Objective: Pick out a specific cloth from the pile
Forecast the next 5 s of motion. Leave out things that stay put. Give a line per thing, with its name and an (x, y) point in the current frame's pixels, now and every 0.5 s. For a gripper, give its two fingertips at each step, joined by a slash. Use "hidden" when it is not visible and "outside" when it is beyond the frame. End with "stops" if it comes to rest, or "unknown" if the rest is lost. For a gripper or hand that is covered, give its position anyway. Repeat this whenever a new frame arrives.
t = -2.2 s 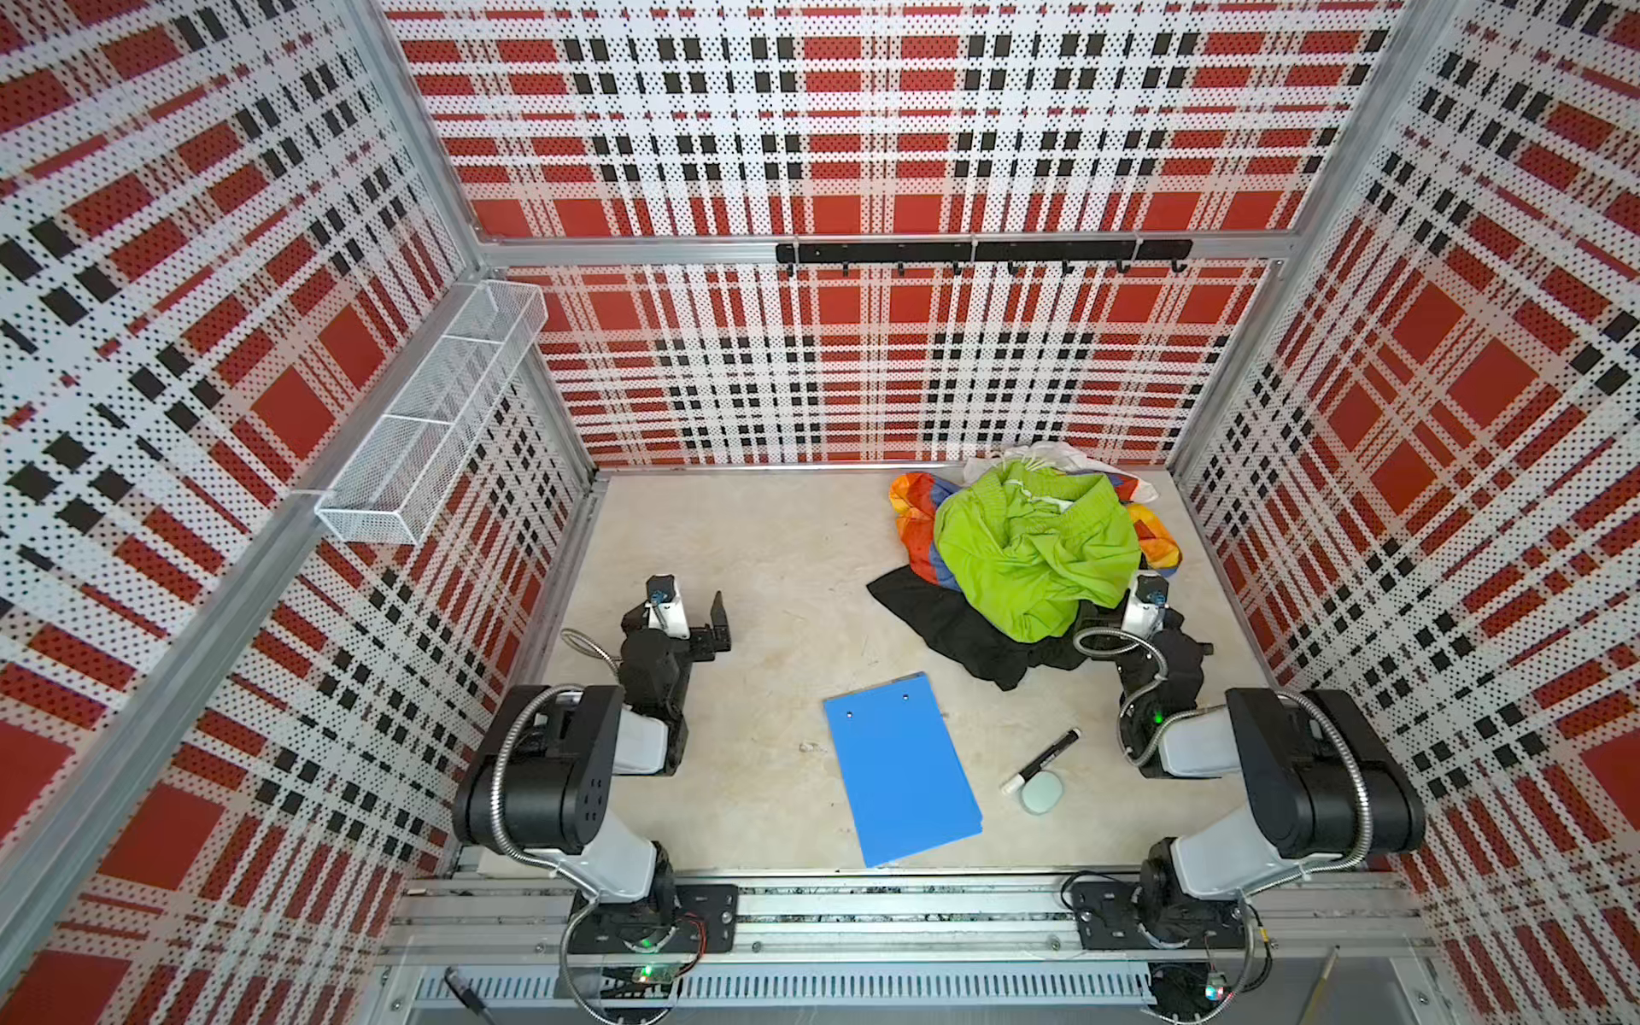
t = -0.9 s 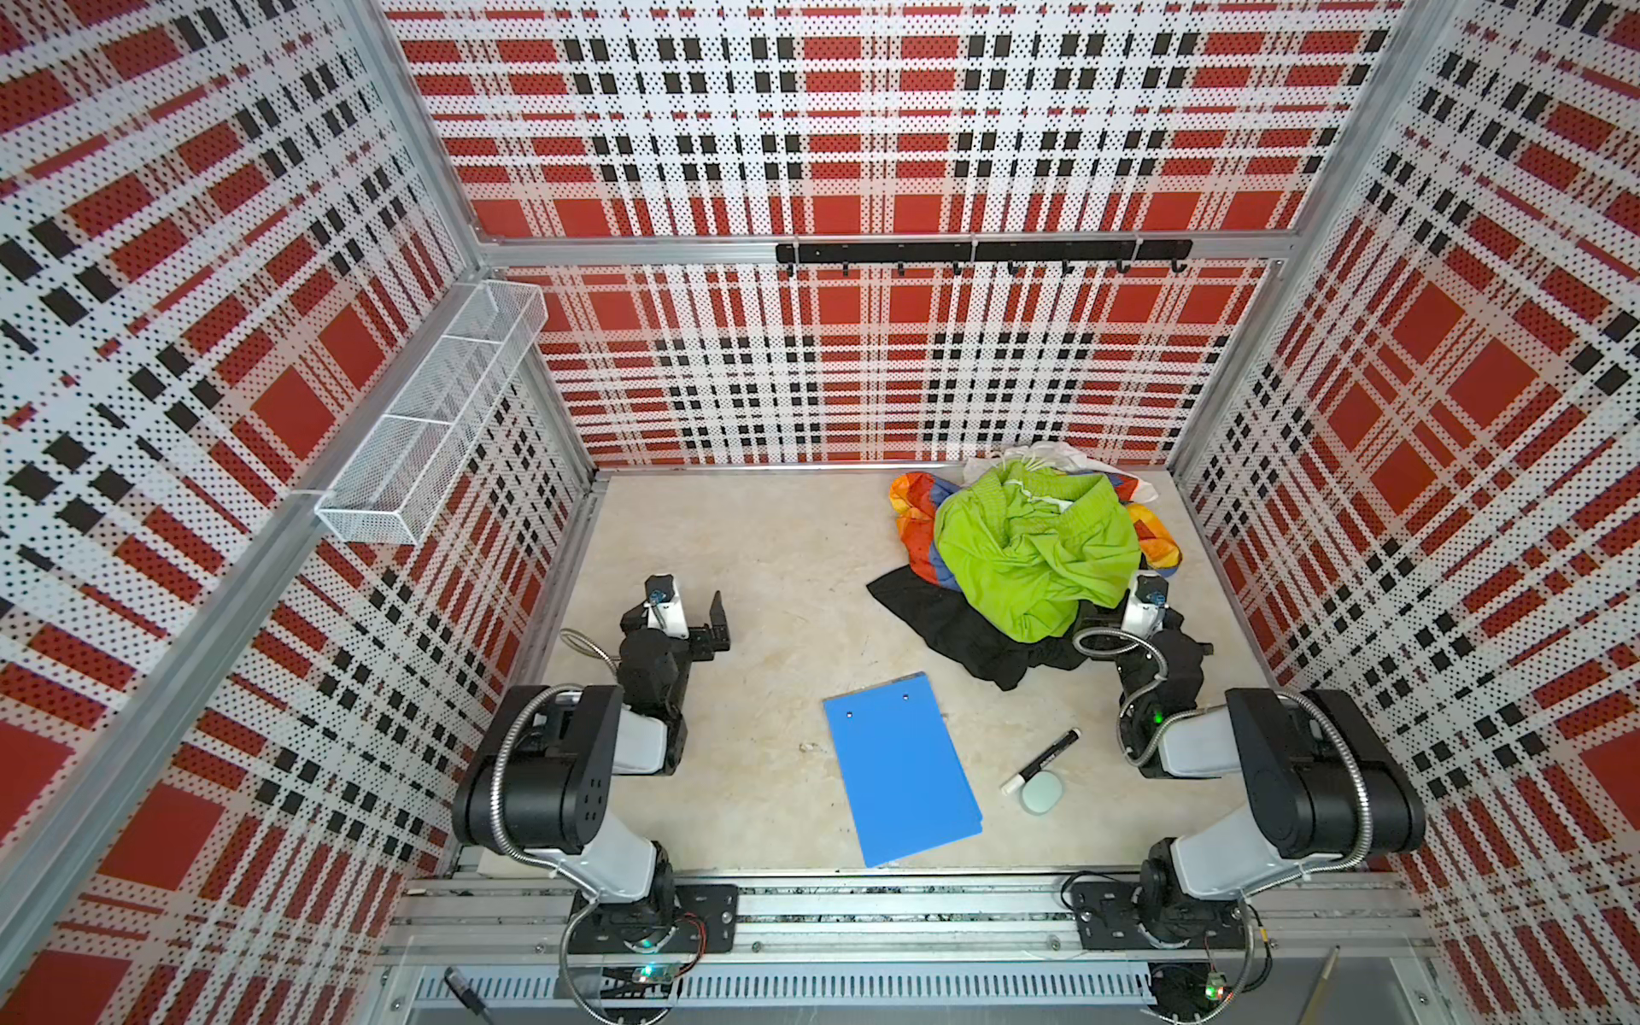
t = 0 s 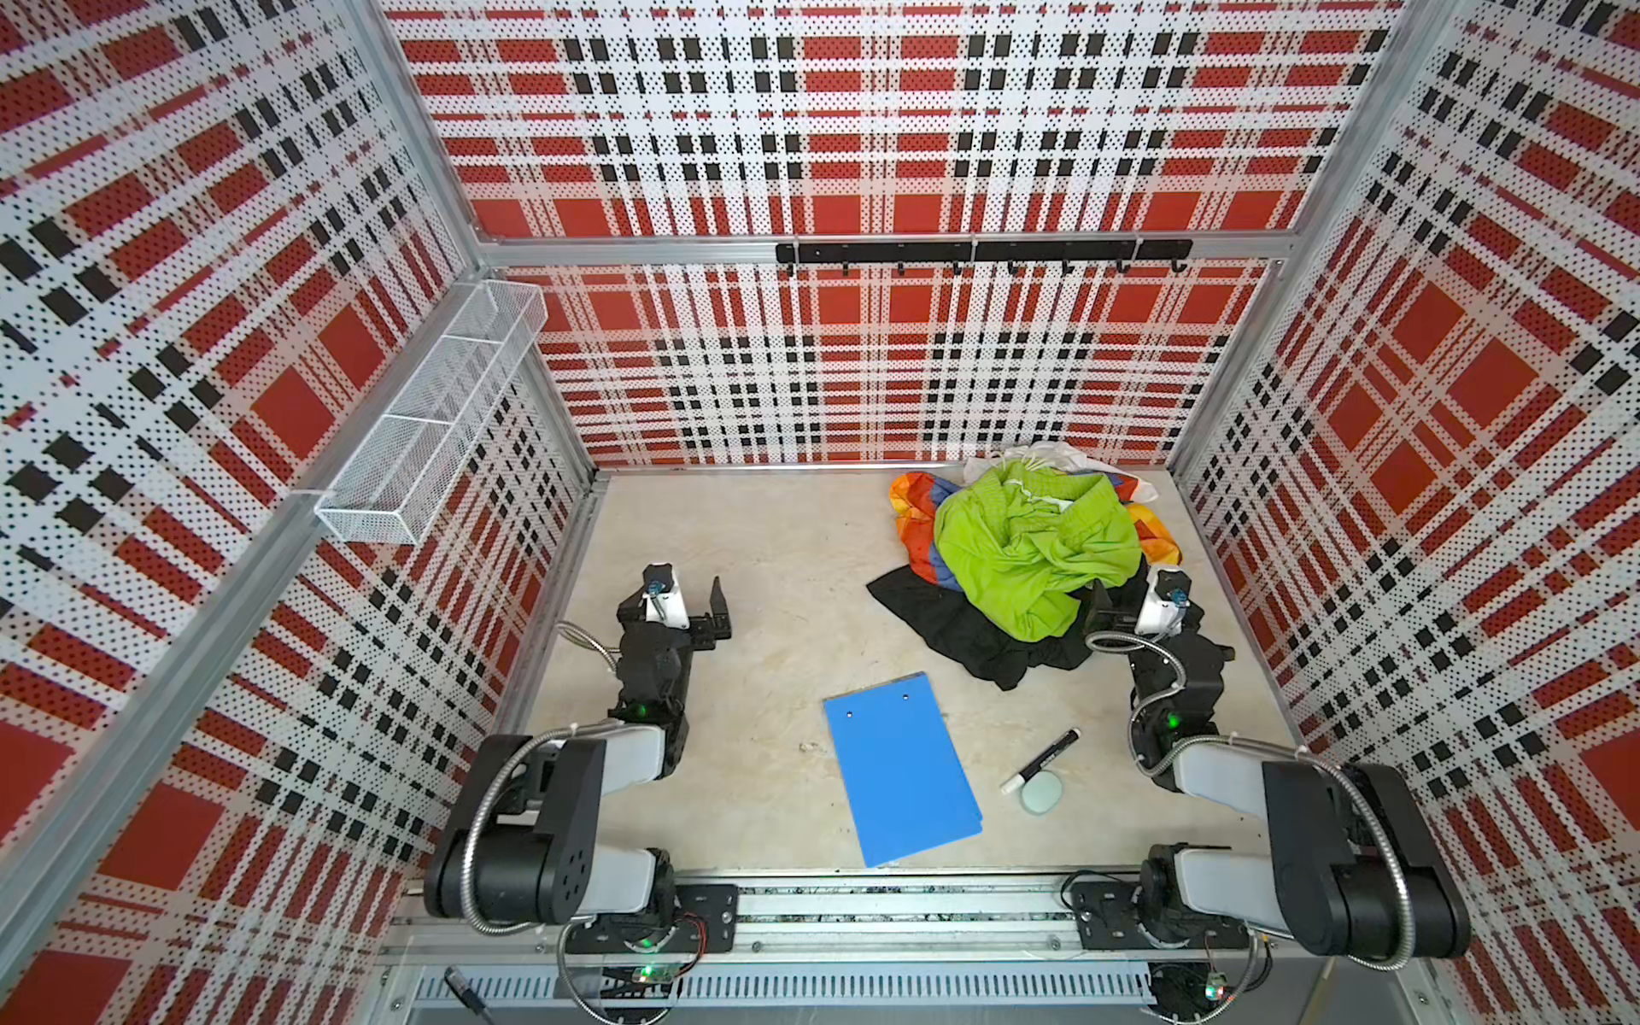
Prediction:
left gripper: (646, 577)/(715, 577) (700, 514)/(771, 520) (767, 474)/(833, 493) (815, 491)/(871, 520) (828, 502)/(881, 530) (831, 503)/(885, 533) (835, 506)/(888, 536) (835, 507)/(887, 538) (836, 508)/(887, 539) stops
right gripper: (1094, 582)/(1166, 579) (1111, 528)/(1183, 523) (1102, 506)/(1164, 492) (1078, 545)/(1116, 522) (1062, 551)/(1084, 531) (1024, 517)/(1042, 502) (1003, 524)/(1018, 508) (999, 520)/(1015, 505) (1051, 516)/(1078, 497) (1113, 570)/(1148, 546) (1115, 619)/(1142, 597)

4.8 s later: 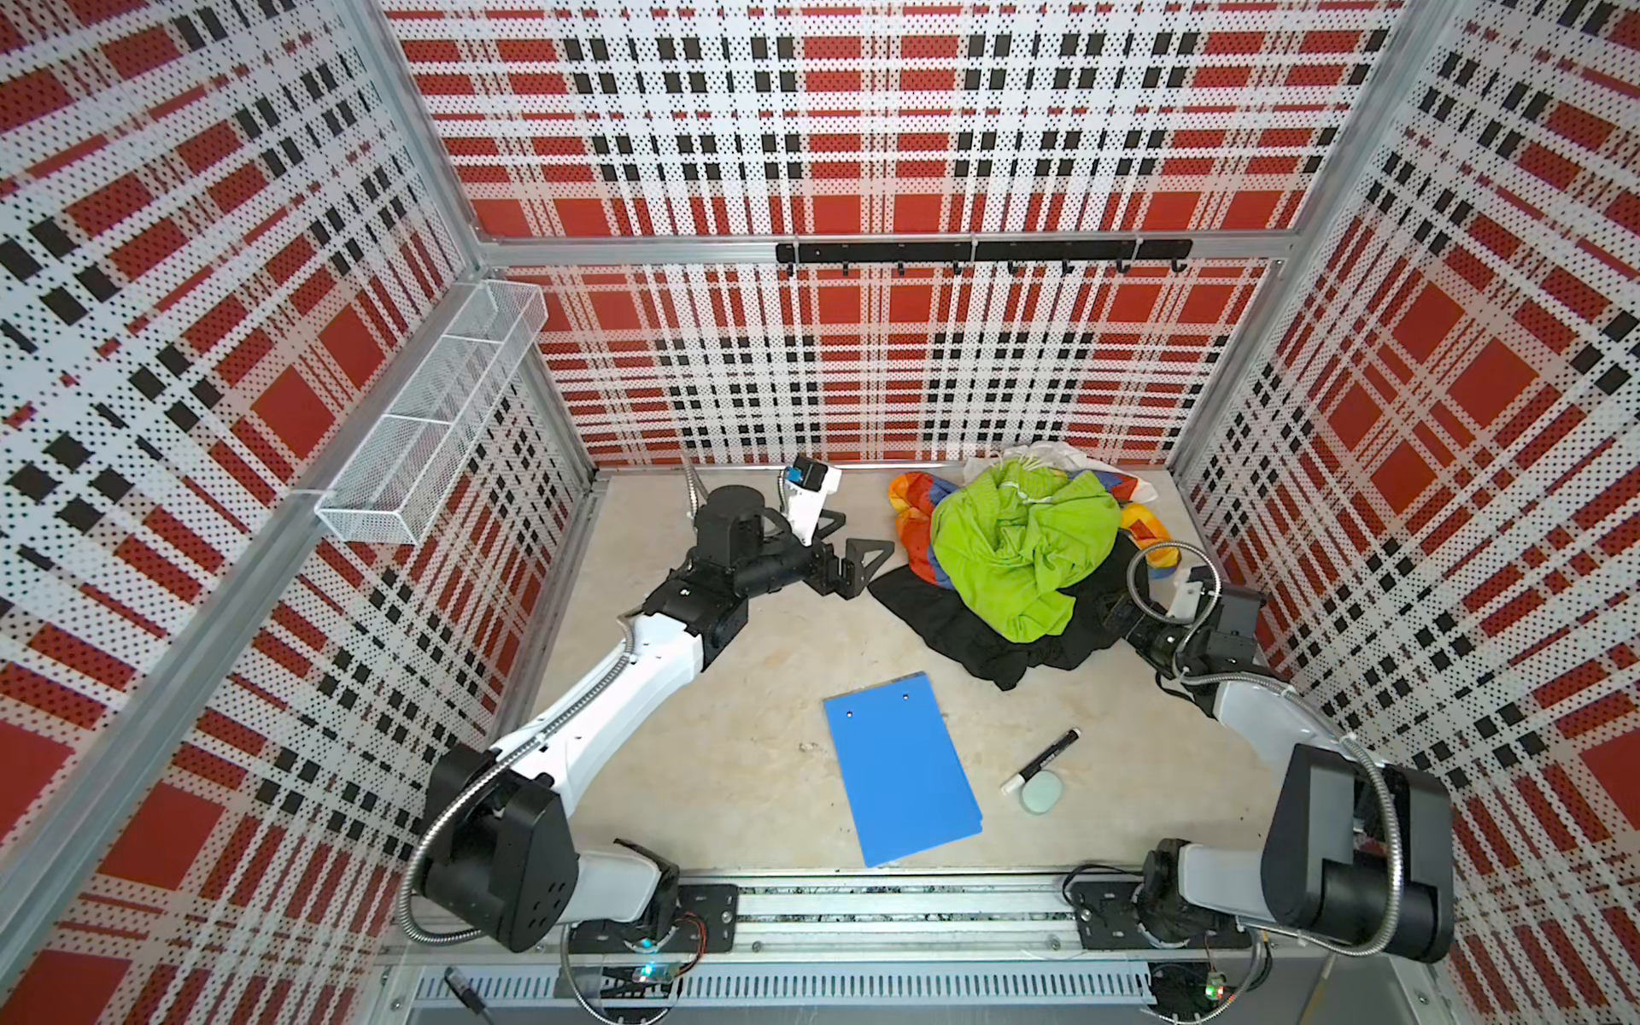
black cloth: (1010, 620) (1010, 620) (1013, 620) (1030, 615) (1056, 587) (1089, 553) (1123, 492) (1151, 432) (1086, 374) (879, 454) (776, 520)
left gripper: (846, 515)/(894, 546) (847, 517)/(896, 548) (848, 518)/(897, 548) (848, 518)/(897, 548) (848, 518)/(897, 548) (848, 518)/(897, 548) (848, 518)/(897, 548) (848, 518)/(897, 548) (825, 507)/(874, 530) (712, 505)/(771, 528) (720, 605)/(774, 625)
right gripper: (1117, 615)/(1148, 589) (1112, 626)/(1133, 608) (1120, 609)/(1134, 598) (1138, 564)/(1148, 556) (1145, 507)/(1156, 500) (1156, 454)/(1166, 446) (1177, 400)/(1187, 392) (1204, 344)/(1214, 337) (1156, 272)/(1168, 261) (910, 354)/(920, 343) (802, 454)/(810, 443)

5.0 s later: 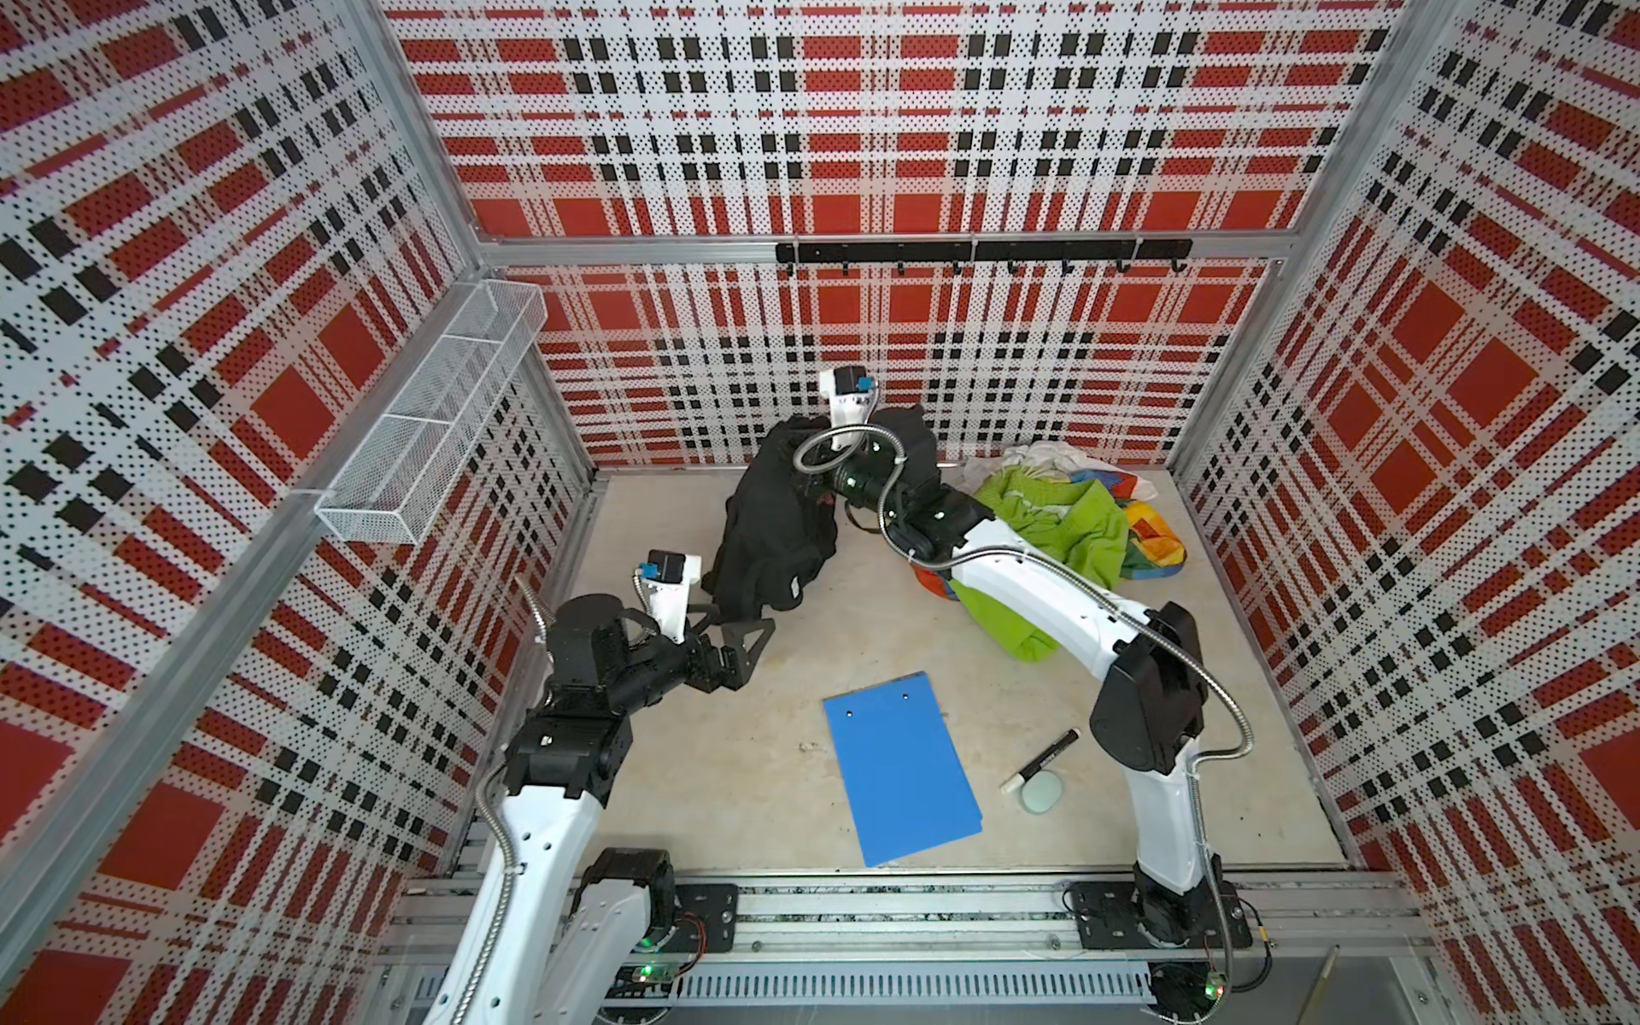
black cloth: (776, 520) (772, 561) (766, 586) (762, 594) (764, 594) (766, 594) (769, 587) (779, 577) stops
left gripper: (720, 605)/(774, 625) (705, 607)/(755, 623) (702, 607)/(749, 623) (702, 604)/(748, 620) (735, 577)/(774, 594) (764, 518)/(799, 541) (782, 551)/(802, 566) (794, 543)/(812, 556) (799, 520)/(823, 543) (789, 495)/(825, 524) (781, 484)/(825, 507)
right gripper: (802, 454)/(810, 443) (781, 522)/(786, 512) (776, 554)/(782, 539) (786, 568)/(797, 540) (846, 566)/(884, 536) (899, 566)/(953, 543) (938, 577)/(994, 554) (925, 592)/(981, 569) (929, 596)/(988, 571) (941, 589)/(1001, 565) (956, 574)/(1023, 553)

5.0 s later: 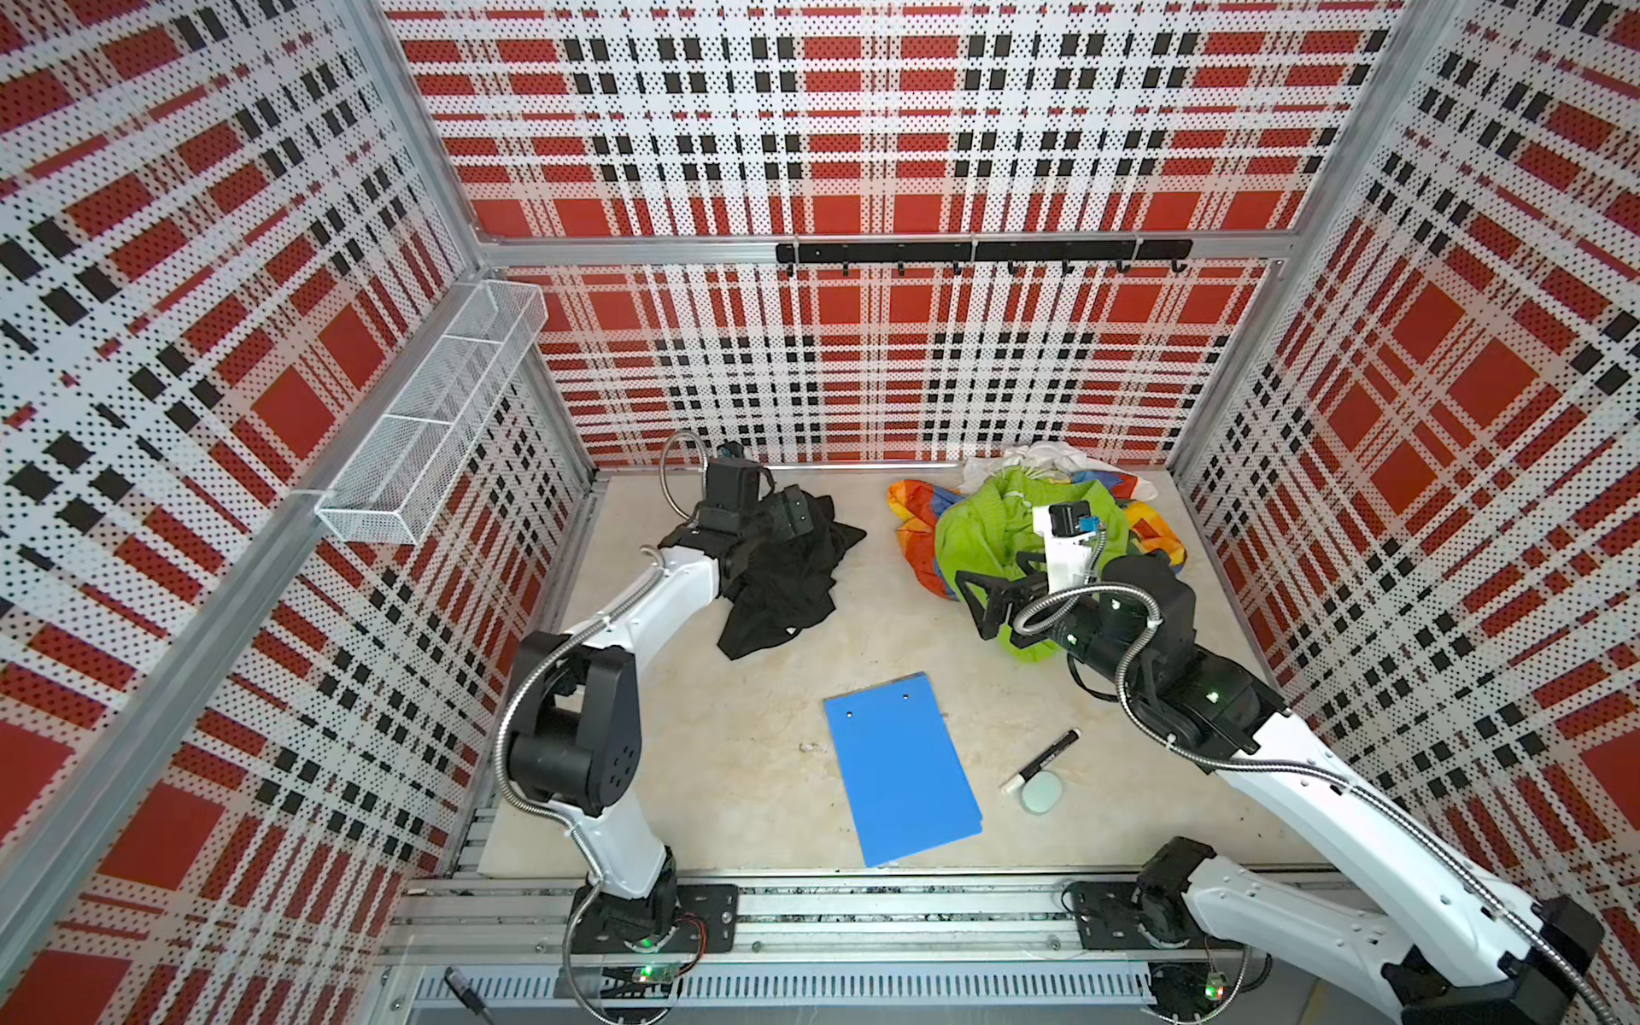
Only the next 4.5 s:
left gripper: (782, 484)/(825, 507) (720, 523)/(766, 541) (651, 566)/(707, 579) (651, 600)/(720, 600) stops
right gripper: (956, 574)/(1022, 553) (1020, 564)/(1094, 551) (1035, 592)/(1110, 579) (1035, 597)/(1104, 587) (1074, 597)/(1140, 587) (1086, 605)/(1153, 594) (1097, 594)/(1163, 594) (1087, 596)/(1153, 594) stops

